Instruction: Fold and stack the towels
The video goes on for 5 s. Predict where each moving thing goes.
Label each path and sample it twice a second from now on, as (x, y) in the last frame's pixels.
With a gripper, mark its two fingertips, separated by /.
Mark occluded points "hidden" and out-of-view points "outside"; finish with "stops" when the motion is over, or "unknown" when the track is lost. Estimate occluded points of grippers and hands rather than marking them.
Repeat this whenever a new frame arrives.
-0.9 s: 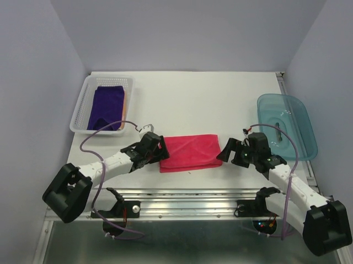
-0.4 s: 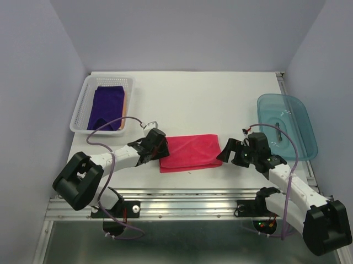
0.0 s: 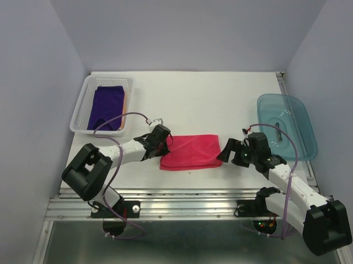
red towel: (191, 152) (187, 147) (184, 141) (179, 135) (158, 132) (133, 136) (116, 137) (99, 122) (102, 117) (106, 112) (108, 109)
robot's left gripper: (166, 151)/(166, 151) (167, 135)/(167, 135) (172, 119)/(172, 119) (174, 111)/(174, 111) (153, 107)/(153, 107) (125, 119)/(125, 119) (104, 118)/(104, 118) (91, 100)/(91, 100) (98, 88)/(98, 88) (103, 88)/(103, 88) (107, 88)/(107, 88)
robot's right gripper: (216, 158)/(229, 161) (215, 156)/(228, 158) (216, 154)/(229, 156) (219, 154)/(233, 157) (224, 153)/(239, 158) (226, 152)/(243, 158) (226, 151)/(242, 156) (225, 148)/(241, 154) (224, 146)/(240, 152) (221, 144)/(237, 150) (220, 140)/(236, 146)

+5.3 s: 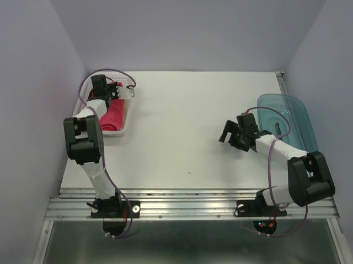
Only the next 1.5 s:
robot's left gripper: (107, 87)/(107, 87) (106, 74)/(111, 90) (126, 38)/(145, 52) (139, 110)/(157, 106)
robot's right gripper: (220, 140)/(236, 146) (220, 140)/(235, 146) (224, 128)/(240, 134) (240, 124)/(256, 132)

